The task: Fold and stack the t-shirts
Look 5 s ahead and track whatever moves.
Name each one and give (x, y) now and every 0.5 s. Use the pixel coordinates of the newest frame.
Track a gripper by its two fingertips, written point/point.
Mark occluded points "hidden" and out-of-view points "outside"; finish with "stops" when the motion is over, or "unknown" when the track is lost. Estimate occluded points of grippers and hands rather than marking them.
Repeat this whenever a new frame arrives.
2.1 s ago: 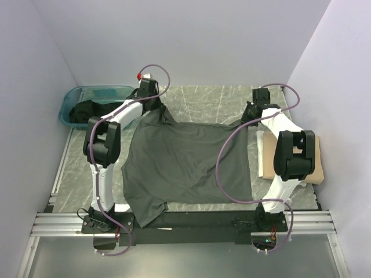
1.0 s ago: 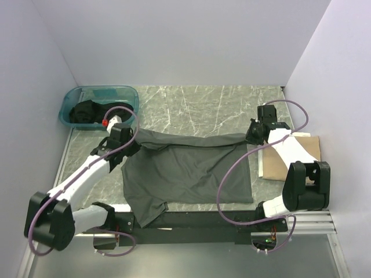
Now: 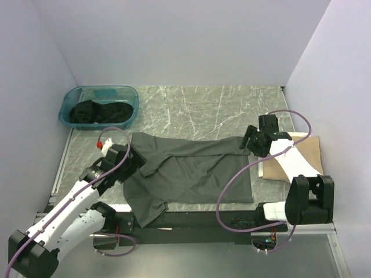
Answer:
dark grey t-shirt: (184, 173) (184, 173) (183, 172) (183, 171) (183, 171) (184, 169) (189, 156) (191, 153) stops
robot's left gripper: (131, 172)/(146, 160) (141, 146)/(157, 135) (138, 142)/(151, 131) (135, 141)/(148, 130) (136, 142)/(151, 131) (141, 142)/(157, 133) (148, 127)/(163, 119) (151, 124)/(167, 117) (149, 147)/(167, 139) (146, 199)/(161, 192) (153, 193)/(157, 191)
robot's right gripper: (241, 148)/(254, 153) (228, 139)/(240, 145) (231, 141)/(242, 149) (237, 144)/(249, 151) (231, 137)/(244, 143) (231, 141)/(243, 147) (238, 125)/(249, 132) (240, 119)/(253, 125) (245, 133)/(258, 141) (244, 156)/(257, 165) (245, 160)/(256, 170)

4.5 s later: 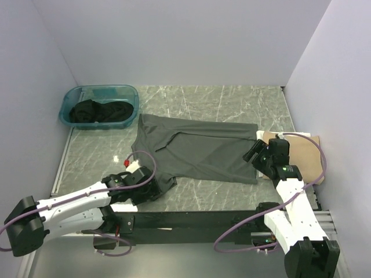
dark grey t-shirt: (192, 152) (192, 152) (192, 152) (192, 152) (193, 150) (195, 146) (194, 141) (194, 138) stops
robot's left gripper: (146, 199)/(161, 192) (154, 192)/(156, 191) (152, 187)/(152, 187) (149, 186)/(149, 186) (150, 177)/(150, 177) (152, 155)/(152, 155) (152, 136)/(152, 136) (157, 122)/(157, 122) (151, 119)/(166, 115) (158, 133)/(175, 127) (165, 135)/(181, 131)
robot's right gripper: (244, 156)/(257, 165) (245, 161)/(256, 171) (244, 177)/(253, 189) (247, 181)/(250, 185) (251, 177)/(251, 177) (251, 165)/(251, 165) (251, 152)/(251, 152) (250, 142)/(250, 142) (244, 130)/(254, 138) (230, 136)/(243, 143) (233, 137)/(246, 144)

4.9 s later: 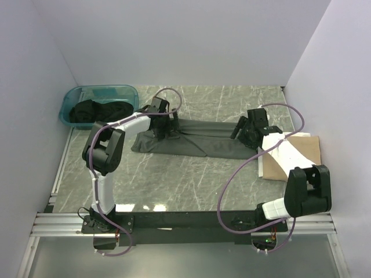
dark grey t-shirt: (194, 138) (194, 138) (194, 137) (194, 137) (197, 139) (194, 144) (190, 147) stops
robot's left gripper: (165, 136)/(181, 131) (171, 125)/(187, 120) (166, 121)/(183, 117) (156, 132)/(173, 126) (162, 128)/(178, 123) (177, 114)/(191, 108) (189, 109)/(201, 102) (188, 109)/(201, 101) (180, 97)/(196, 90) (181, 115)/(197, 110) (182, 118)/(197, 113)
robot's right gripper: (232, 137)/(246, 145) (236, 137)/(249, 144) (235, 137)/(249, 144) (226, 125)/(239, 130) (223, 135)/(235, 141) (204, 158)/(215, 163) (185, 192)/(196, 192) (194, 185)/(206, 185) (194, 184)/(204, 184) (189, 185)/(196, 185) (190, 190)/(190, 190)

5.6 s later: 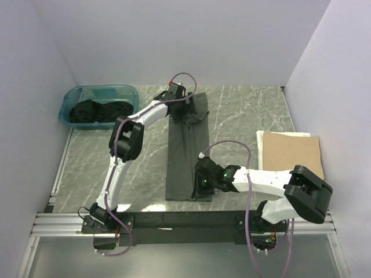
dark grey t-shirt: (188, 148) (188, 148) (188, 148) (188, 148) (188, 151) (188, 157) (187, 150) (187, 141) (187, 137) stops
robot's left gripper: (182, 118)/(197, 113) (183, 106)/(200, 102) (159, 180)/(178, 176) (165, 194)/(176, 191) (174, 193)/(174, 193) (170, 206)/(170, 206) (175, 186)/(175, 186) (175, 154)/(175, 154) (175, 141)/(175, 141) (173, 140)/(175, 139) (163, 125)/(178, 119)
robot's right gripper: (192, 196)/(193, 196) (196, 173)/(208, 174) (206, 189)/(220, 191) (203, 196)/(214, 197) (208, 199)/(209, 200) (209, 206)/(209, 206) (208, 183)/(208, 183) (208, 158)/(208, 158) (206, 145)/(206, 145) (204, 142)/(204, 142) (201, 128)/(212, 132)

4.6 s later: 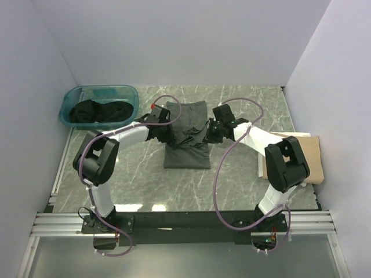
dark grey t-shirt: (187, 136) (187, 136) (187, 136) (187, 135) (187, 134) (187, 134) (187, 134) (189, 151) (191, 156) (191, 152) (190, 146)
robot's left gripper: (173, 140)/(176, 139) (162, 124)/(177, 117) (157, 158)/(173, 152) (151, 166)/(167, 159) (155, 165)/(168, 160) (166, 165)/(168, 164) (168, 164)/(168, 164) (167, 180)/(167, 180) (170, 192)/(170, 192) (170, 163)/(170, 163) (166, 138)/(166, 138)
robot's right gripper: (204, 141)/(204, 141) (201, 129)/(213, 133) (188, 147)/(200, 148) (174, 128)/(185, 129) (191, 138)/(203, 139) (205, 163)/(216, 165) (206, 165)/(206, 165) (209, 184)/(209, 184) (215, 191)/(215, 191) (219, 161)/(219, 161) (216, 144)/(216, 144)

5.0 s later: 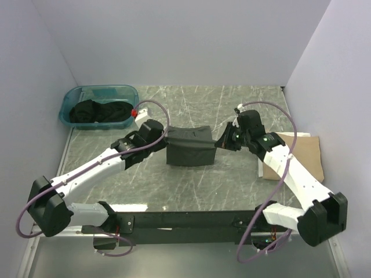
dark grey t-shirt: (190, 146) (190, 143) (189, 141) (189, 140) (189, 141) (187, 138) (187, 137) (187, 137) (187, 137) (189, 139) (218, 148)
robot's left gripper: (166, 139)/(166, 139) (166, 128)/(166, 128) (167, 121)/(167, 121) (160, 119)/(176, 113) (174, 128)/(189, 122) (171, 128)/(186, 121) (163, 123)/(179, 116) (130, 142)/(146, 133) (124, 147)/(139, 137) (122, 148)/(137, 138) (120, 149)/(135, 139)
robot's right gripper: (216, 145)/(216, 145) (213, 135)/(213, 135) (210, 128)/(210, 128) (209, 117)/(217, 121) (199, 134)/(210, 137) (198, 132)/(208, 136) (205, 128)/(217, 131) (207, 137)/(219, 140) (198, 139)/(210, 140) (202, 141)/(202, 141) (236, 149)/(236, 149)

